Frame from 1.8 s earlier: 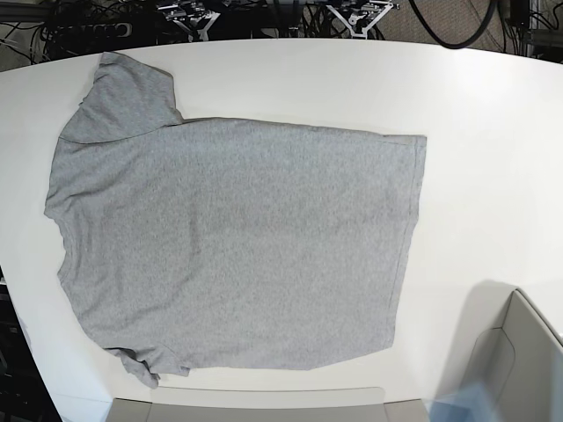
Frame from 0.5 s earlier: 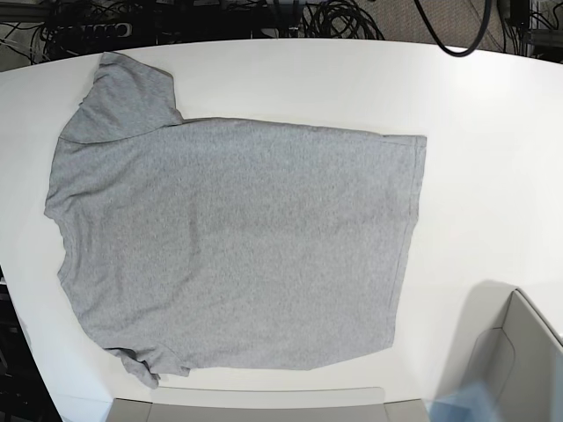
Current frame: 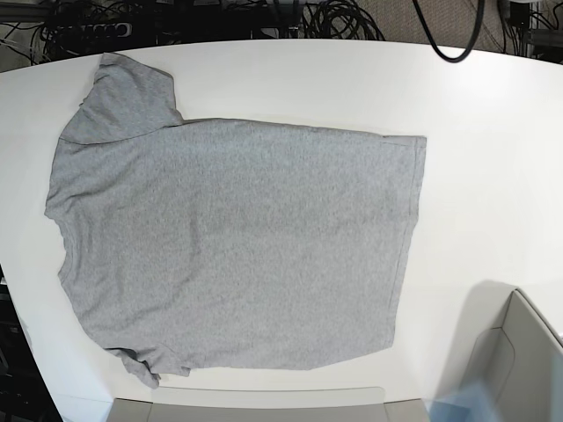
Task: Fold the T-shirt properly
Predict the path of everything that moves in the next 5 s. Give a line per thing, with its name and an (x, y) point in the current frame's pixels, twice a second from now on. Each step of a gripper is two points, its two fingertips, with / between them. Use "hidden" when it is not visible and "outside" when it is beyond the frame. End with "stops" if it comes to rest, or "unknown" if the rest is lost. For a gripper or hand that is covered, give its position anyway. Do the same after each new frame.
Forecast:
grey T-shirt: (225, 235) (225, 235) (225, 235) (225, 235) (225, 234) (225, 234) (225, 234) (225, 234) (227, 231) (231, 226) (235, 221)
robot's left gripper: outside (401, 10)/(391, 8) (403, 56)/(391, 55) (403, 63)/(390, 62) (401, 70)/(389, 69) (408, 90)/(389, 89) (430, 133)/(417, 140) (413, 138)/(402, 145) (402, 143)/(401, 144) (422, 118)/(421, 119) (424, 119)/(423, 120)
robot's right gripper: outside (126, 12)/(121, 12) (75, 41)/(61, 39) (90, 84)/(77, 80) (108, 86)/(97, 80) (96, 82)/(86, 75) (96, 82)/(85, 75) (95, 81)/(85, 75) (108, 80)/(108, 80) (95, 78)/(94, 78) (88, 90)/(88, 90)

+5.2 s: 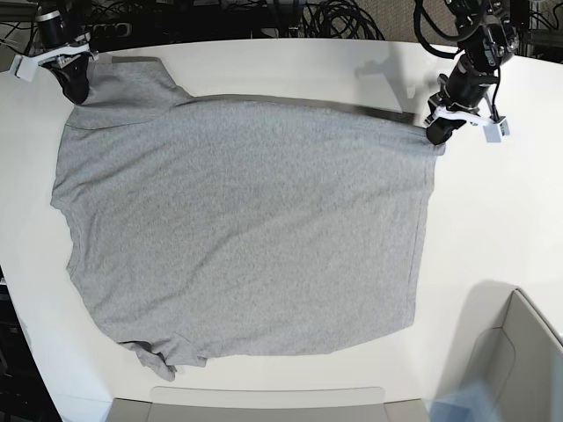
grey T-shirt: (237, 219) (237, 236) (239, 254) (241, 262) stops
robot's left gripper: (427, 134)/(426, 134) (433, 170)/(432, 171) (432, 202)/(431, 203) (430, 217)/(429, 218) (421, 224)/(421, 225) (427, 230)/(420, 240) (434, 203)/(425, 212) (428, 186)/(417, 195) (426, 193)/(415, 203) (412, 192)/(401, 201) (411, 190)/(410, 191)
robot's right gripper: (78, 102)/(78, 101) (78, 154)/(77, 154) (79, 212)/(78, 212) (77, 244)/(76, 244) (91, 261)/(91, 261) (100, 275)/(79, 271) (61, 235)/(40, 231) (70, 204)/(50, 201) (74, 204)/(54, 200) (86, 193)/(66, 191) (71, 191)/(68, 190)

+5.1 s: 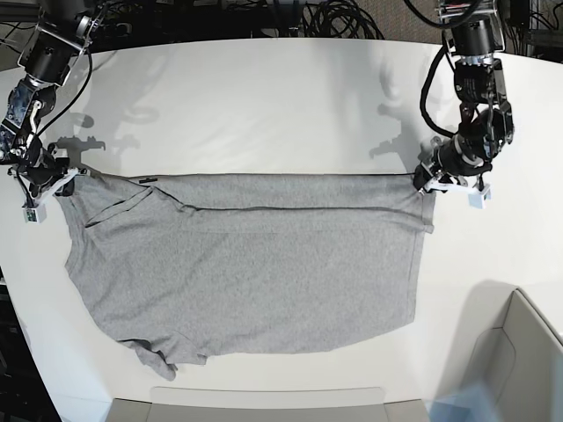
grey T-shirt: (241, 260) (259, 229) (281, 199) (276, 181) (270, 175) (263, 171) (263, 171) (263, 171) (261, 169) stops
robot's left gripper: (413, 185)/(412, 186) (432, 139)/(431, 140) (460, 101)/(458, 102) (466, 81)/(465, 81) (473, 88)/(460, 93) (477, 101)/(461, 105) (449, 147)/(438, 149) (438, 147)/(427, 148) (435, 157)/(424, 159) (426, 157)/(416, 160) (424, 157)/(414, 160)
robot's right gripper: (67, 190)/(64, 189) (77, 158)/(74, 158) (107, 118)/(104, 118) (85, 103)/(82, 103) (77, 99)/(73, 99) (70, 115)/(51, 116) (90, 226)/(70, 229) (155, 242)/(138, 246) (145, 204)/(128, 209) (141, 270)/(121, 281) (174, 276)/(154, 295)

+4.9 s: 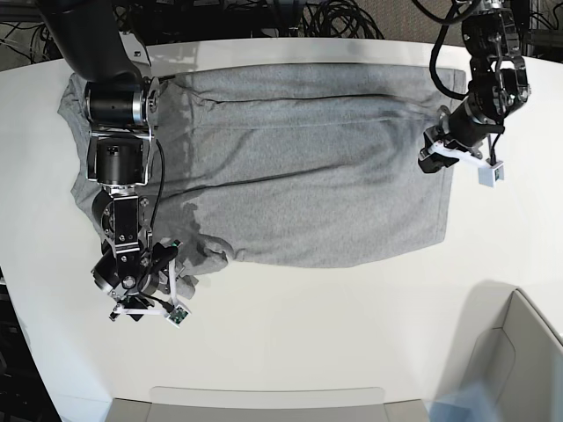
grey T-shirt: (259, 167) (259, 167) (259, 167) (259, 167) (259, 167) (259, 168) (259, 168) (258, 169) (258, 167) (257, 160) (259, 154)
robot's left gripper: (425, 156)/(415, 160) (425, 157)/(415, 160) (425, 163)/(415, 166) (458, 242)/(443, 251) (449, 241)/(431, 243) (432, 229)/(415, 225) (416, 234)/(415, 234) (424, 233)/(423, 233) (440, 233)/(439, 233) (437, 214)/(436, 214) (448, 188)/(448, 188)
robot's right gripper: (166, 277)/(147, 296) (169, 267)/(150, 285) (153, 268)/(132, 282) (154, 268)/(133, 282) (153, 267)/(132, 281) (153, 267)/(132, 281) (149, 271)/(148, 272) (149, 283)/(148, 283) (142, 281)/(140, 281) (137, 269)/(135, 270) (122, 244)/(120, 245)

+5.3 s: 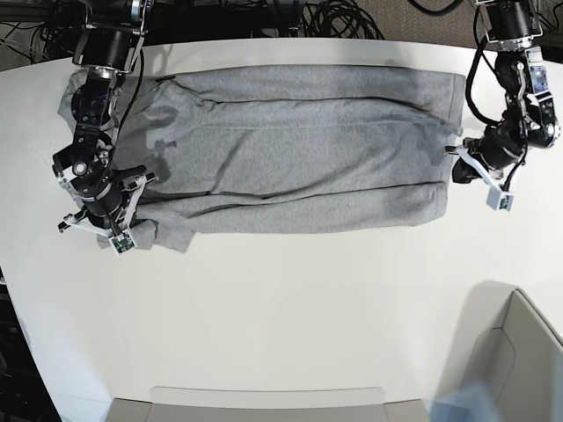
robot's left gripper: (446, 173)/(445, 173) (452, 201)/(433, 196) (437, 202)/(419, 197) (422, 193)/(412, 190) (423, 191)/(423, 191) (452, 214)/(435, 213) (433, 195)/(416, 193) (410, 197)/(410, 197) (430, 213)/(429, 212) (437, 201)/(420, 200) (422, 196)/(414, 195)

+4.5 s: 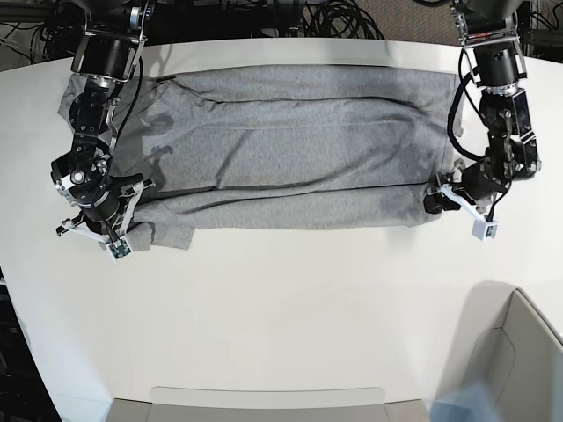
grey T-shirt: (259, 149) (259, 149) (259, 149) (259, 149) (259, 149) (259, 146) (257, 136) (256, 130) (253, 126) stops
robot's left gripper: (437, 201)/(420, 200) (422, 196)/(414, 195) (423, 197)/(414, 196) (423, 206)/(415, 204) (424, 203)/(422, 202) (428, 202)/(427, 202) (443, 178)/(441, 178) (457, 150)/(455, 150) (453, 118)/(451, 118) (452, 110)/(451, 109) (474, 131)/(453, 125)
robot's right gripper: (117, 231)/(115, 232) (117, 232)/(115, 232) (117, 232)/(115, 232) (117, 232)/(115, 232) (117, 234)/(115, 234) (114, 234)/(112, 235) (86, 212)/(85, 213) (95, 193)/(93, 194) (106, 158)/(104, 159) (113, 137)/(111, 137) (123, 127)/(105, 135)

